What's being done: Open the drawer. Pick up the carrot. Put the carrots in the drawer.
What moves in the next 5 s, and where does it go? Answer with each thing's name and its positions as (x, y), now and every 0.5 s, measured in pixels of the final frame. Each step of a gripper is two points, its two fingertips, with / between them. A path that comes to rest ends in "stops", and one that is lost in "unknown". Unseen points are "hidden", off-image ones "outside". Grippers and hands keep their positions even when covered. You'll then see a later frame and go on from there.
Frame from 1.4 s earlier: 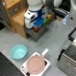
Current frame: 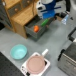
gripper: (48, 18)/(58, 16) (50, 18)/(60, 17) (50, 18)/(60, 17) (50, 19)/(60, 19) (51, 21)/(60, 23) (51, 24)/(60, 27) (50, 25)/(60, 29) (49, 26)/(58, 30) (48, 27)/(58, 30) (48, 27)/(57, 31) (46, 29)/(55, 32)

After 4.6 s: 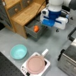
gray drawer with wooden knob: (40, 23) (40, 23) (37, 22) (35, 21) (35, 21) (35, 20) (34, 20) (33, 19) stops
orange toy carrot: (36, 29) (36, 29) (35, 28) (32, 27) (32, 27) (32, 26) (31, 26) (30, 25) stops
green toy vegetable: (45, 23) hidden hidden hidden hidden (40, 20) (40, 20) (39, 19) stops
gripper: (47, 27)/(56, 31) (46, 29)/(55, 32) (44, 27)/(52, 30) (42, 25)/(51, 29) (42, 25)/(51, 29) (42, 24)/(50, 28) (41, 24)/(49, 27) (39, 23)/(48, 26) (39, 23)/(48, 26) (40, 23)/(49, 26) (41, 23)/(50, 25)

